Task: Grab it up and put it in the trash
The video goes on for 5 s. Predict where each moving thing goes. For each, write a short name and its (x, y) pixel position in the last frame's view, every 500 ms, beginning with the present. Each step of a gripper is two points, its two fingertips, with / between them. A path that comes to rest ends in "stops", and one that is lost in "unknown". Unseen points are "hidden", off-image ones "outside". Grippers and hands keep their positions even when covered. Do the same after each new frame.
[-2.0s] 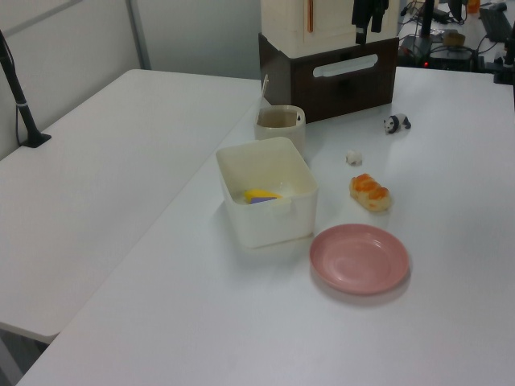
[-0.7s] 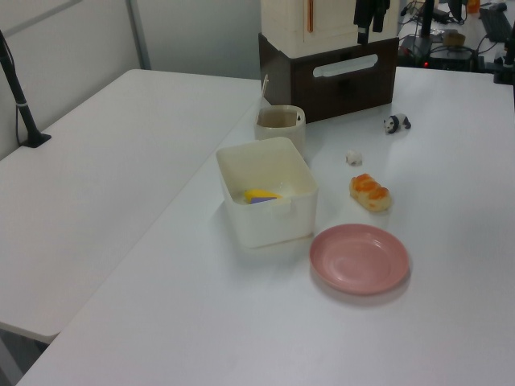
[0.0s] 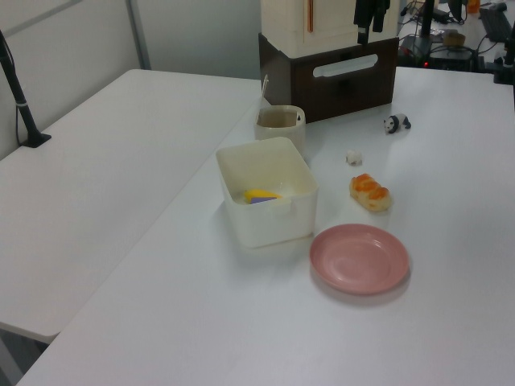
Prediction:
gripper: (377, 32)/(363, 44) (377, 32)/(363, 44) (377, 32)/(363, 44) (377, 32)/(363, 44) (377, 32)/(363, 44) (376, 36)/(362, 47) (353, 62)/(340, 75) (337, 103)/(321, 122) (352, 119)/(338, 139) (361, 134)/(348, 154) (366, 136)/(352, 155)

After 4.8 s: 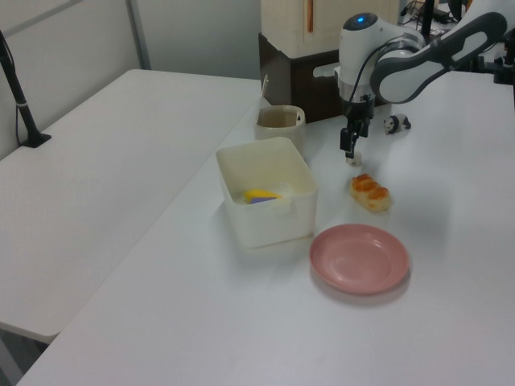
white crumpled paper ball: (354, 158) (354, 158) (354, 158) (354, 157) (344, 133) (330, 101) (313, 94) (297, 92) (291, 100) hidden hidden
gripper: (363, 137)/(350, 156) (367, 139)/(354, 158) (362, 145)/(350, 162) (357, 153)/(354, 158) (348, 138)/(346, 141) (331, 91)/(328, 94) (318, 99)/(314, 100) (296, 92)/(292, 93) (294, 99)/(290, 100) (298, 109)/(281, 116) (309, 96)/(292, 108)

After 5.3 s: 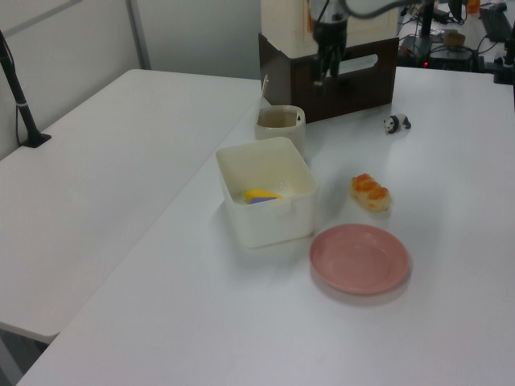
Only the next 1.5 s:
gripper: (335, 76)/(321, 91) (367, 44)/(355, 58) (365, 39)/(353, 51) (374, 21)/(360, 33)

